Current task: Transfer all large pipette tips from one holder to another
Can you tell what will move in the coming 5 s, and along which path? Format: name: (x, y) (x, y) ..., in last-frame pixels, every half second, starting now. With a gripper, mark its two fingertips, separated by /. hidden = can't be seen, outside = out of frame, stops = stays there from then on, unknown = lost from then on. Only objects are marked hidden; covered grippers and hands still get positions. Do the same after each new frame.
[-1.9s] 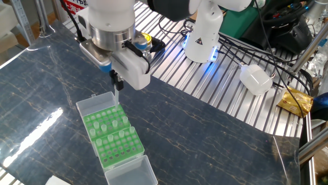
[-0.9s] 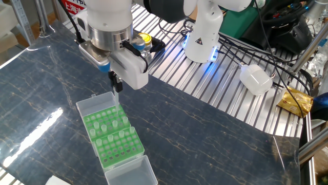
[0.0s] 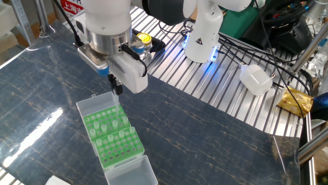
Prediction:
clear pipette tip: (116, 103) (115, 105) (115, 105) (116, 102) (117, 98) (119, 95) (118, 97) (118, 100) (117, 102) (117, 106) (117, 109)
gripper: (117, 90)/(118, 92) (116, 92)/(117, 93) (115, 93)/(116, 94) (115, 85)/(116, 86) (114, 78)/(115, 80) (120, 82)/(121, 83) (118, 86)/(119, 87) (119, 89)/(120, 90) (118, 90)/(119, 92) (118, 94)/(119, 96) (119, 96)/(120, 97)

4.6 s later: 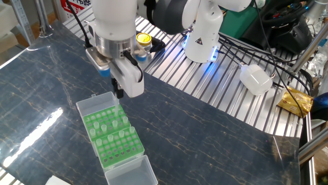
clear pipette tip: (117, 106) (116, 110) (116, 114) (116, 117) stops
gripper: (118, 94)/(119, 96) (119, 96)/(120, 97) (119, 96)/(120, 97) (119, 96)/(120, 97) (117, 90)/(128, 109) (123, 90)/(128, 111) (133, 93)/(134, 115) (138, 99)/(134, 122) (139, 105)/(131, 127) (140, 107)/(132, 129) (139, 112)/(131, 134)

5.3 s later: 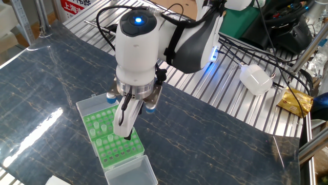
gripper: (138, 116)/(129, 138) (137, 119)/(128, 141) (135, 122)/(127, 144) (135, 123)/(126, 145) (136, 123)/(127, 144) (137, 122)/(128, 144) (137, 122)/(128, 144) (137, 122)/(128, 144) (137, 122)/(128, 144) (135, 129)/(134, 130) (137, 122)/(137, 124)

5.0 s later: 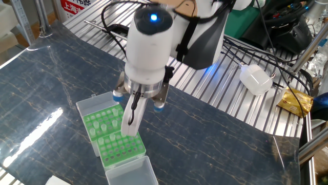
clear pipette tip: hidden (135, 131) (135, 126) (135, 119) (135, 109) (134, 104) (132, 96) (125, 89) (117, 84) (118, 85) (119, 87)
gripper: (137, 123)/(136, 125) (137, 117)/(137, 119) (137, 114)/(137, 116) (136, 104)/(136, 106) (135, 95)/(135, 97) (134, 88)/(134, 90) (133, 83)/(133, 85) (127, 76)/(128, 77) (118, 71)/(119, 72) (118, 72)/(119, 74) (119, 73)/(120, 74)

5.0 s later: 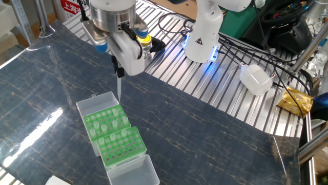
clear pipette tip: (119, 87) (120, 91) (120, 94) (120, 97) (120, 100) (119, 104) (119, 107) (119, 110) stops
gripper: (119, 74)/(120, 75) (121, 79)/(122, 80) (120, 81)/(121, 82) (121, 83)/(122, 84) (122, 85)/(123, 87) (122, 87)/(123, 89) (122, 88)/(123, 89) (122, 88)/(123, 89) (117, 81)/(129, 97) (121, 83)/(131, 103) (125, 87)/(131, 109)

